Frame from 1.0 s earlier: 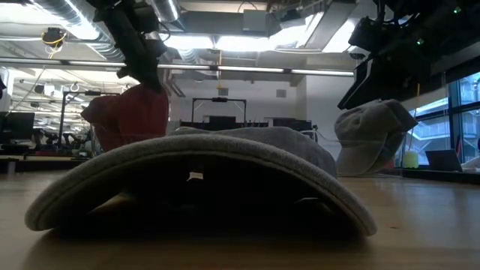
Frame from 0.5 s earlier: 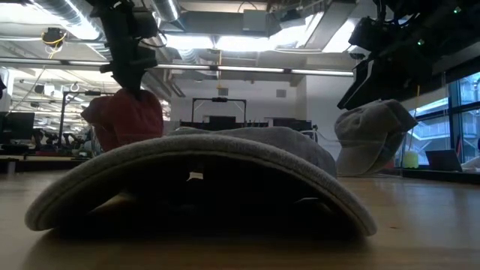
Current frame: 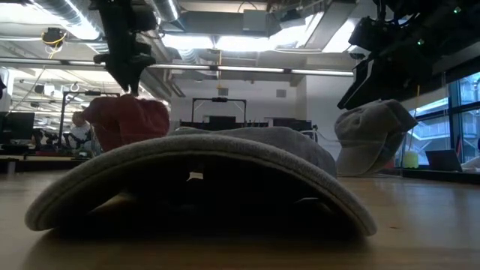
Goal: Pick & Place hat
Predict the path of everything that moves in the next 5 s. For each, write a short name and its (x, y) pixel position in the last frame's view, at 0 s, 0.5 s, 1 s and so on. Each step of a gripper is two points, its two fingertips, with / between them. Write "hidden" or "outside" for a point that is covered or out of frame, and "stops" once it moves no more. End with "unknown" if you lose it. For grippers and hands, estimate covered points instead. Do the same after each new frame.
gray baseball cap: (203, 181) (203, 181) (203, 181) (203, 181) (203, 179) (213, 174) (259, 154) (305, 134) (324, 126) (325, 125) (331, 106)
robot's left gripper: (128, 92)/(135, 94) (155, 59)/(161, 54) (201, 46)/(201, 31) (212, 105)/(209, 92) (212, 175)/(206, 170) (214, 191)/(209, 192) (255, 137)/(255, 137) (297, 74)/(297, 74) (297, 72)/(297, 72) (298, 69)/(298, 70) (274, 57)/(274, 58)
robot's right gripper: (346, 108)/(339, 107) (346, 107)/(339, 107) (345, 93)/(336, 101) (342, 89)/(333, 99) (339, 86)/(331, 96) (339, 86)/(331, 96) (335, 71)/(328, 86) (322, 37)/(315, 58) (318, 63)/(312, 76) (324, 65)/(323, 67) (328, 44)/(327, 46)

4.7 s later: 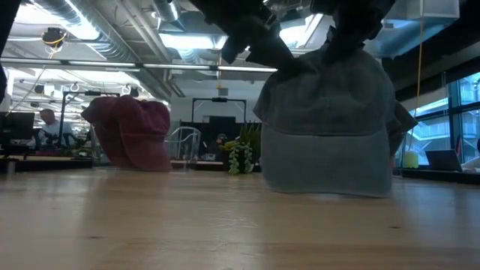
gray baseball cap: (326, 124) (334, 94) (342, 64) (343, 99) (343, 124) (347, 127) (350, 130) (347, 132) stops
robot's left gripper: (298, 69)/(298, 70) (257, 59)/(259, 58) (254, 57)/(256, 56) (253, 60)/(255, 58) (251, 63)/(253, 61) (248, 69)/(250, 67) (234, 81)/(237, 81) (212, 72)/(215, 71) (170, 54)/(172, 49) (150, 71)/(151, 65) (138, 81)/(138, 76)
robot's right gripper: (324, 64)/(324, 65) (325, 27)/(325, 28) (327, 24)/(328, 25) (327, 65)/(328, 65) (328, 94)/(329, 94) (338, 100)/(342, 100) (354, 91)/(366, 86) (353, 77)/(363, 76) (368, 35)/(355, 52) (395, 58)/(372, 74) (408, 47)/(382, 65)

